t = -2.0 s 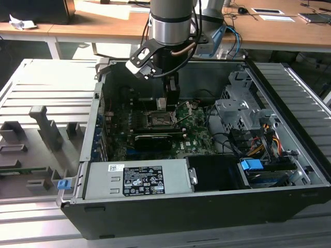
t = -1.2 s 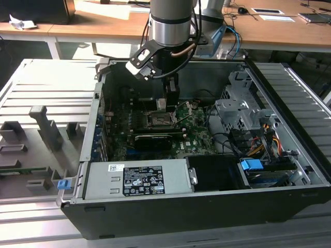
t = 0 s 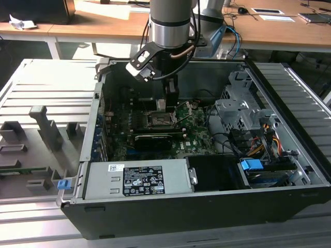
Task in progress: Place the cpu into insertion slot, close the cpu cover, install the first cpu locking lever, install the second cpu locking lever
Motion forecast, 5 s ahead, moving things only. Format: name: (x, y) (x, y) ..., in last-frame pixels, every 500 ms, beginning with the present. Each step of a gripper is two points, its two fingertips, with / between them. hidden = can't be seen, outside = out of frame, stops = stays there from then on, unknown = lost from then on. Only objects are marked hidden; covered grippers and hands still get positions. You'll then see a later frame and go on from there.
silver CPU chip: (161, 105) (161, 106) (161, 107) (160, 109) (160, 111) (158, 112) (157, 113) (156, 114) stops
gripper: (170, 114)/(168, 103) (169, 115)/(168, 103) (169, 116)/(167, 105) (168, 119)/(167, 108) (168, 120)/(166, 109) (167, 121)/(165, 110) (164, 122)/(162, 111) (163, 122)/(162, 111) (163, 124)/(161, 113) stops

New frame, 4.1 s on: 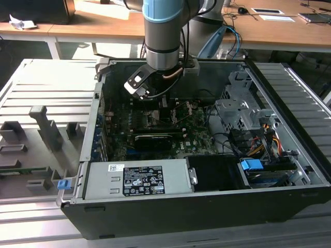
gripper: (163, 124)/(161, 113) (163, 125)/(162, 114) (163, 125)/(162, 115) (163, 126)/(162, 115) (163, 127)/(162, 116) (163, 127)/(162, 115) (163, 126)/(162, 113) (163, 119)/(163, 119) (163, 118)/(163, 118) (166, 118)/(166, 118) (168, 118)/(168, 118)

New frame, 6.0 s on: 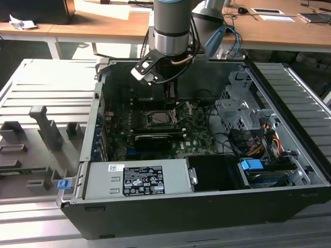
gripper: (169, 110)/(169, 110) (169, 107)/(169, 107) (176, 107)/(176, 106) (180, 106)/(180, 106) (184, 106)/(184, 106) (188, 106)/(187, 106) (192, 106)/(192, 106) (194, 106)/(194, 106) (197, 107)/(197, 107) (197, 110)/(197, 110) (194, 110)/(194, 110)

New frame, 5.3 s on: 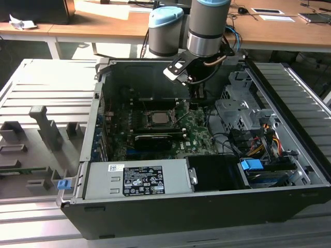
metal CPU socket cover: (180, 112) (179, 111) (178, 111) (177, 111) (176, 110) (175, 110) (173, 110) (170, 111) (167, 114) (163, 116) (161, 118)
gripper: (193, 110)/(193, 110) (191, 110)/(191, 110) (189, 110)/(189, 110) (187, 110)/(186, 110) (185, 110)/(185, 110) (182, 110)/(182, 110) (180, 110)/(180, 110) (177, 110)/(177, 110) (175, 111)/(175, 110) (170, 113)/(170, 113) (164, 114)/(164, 113)

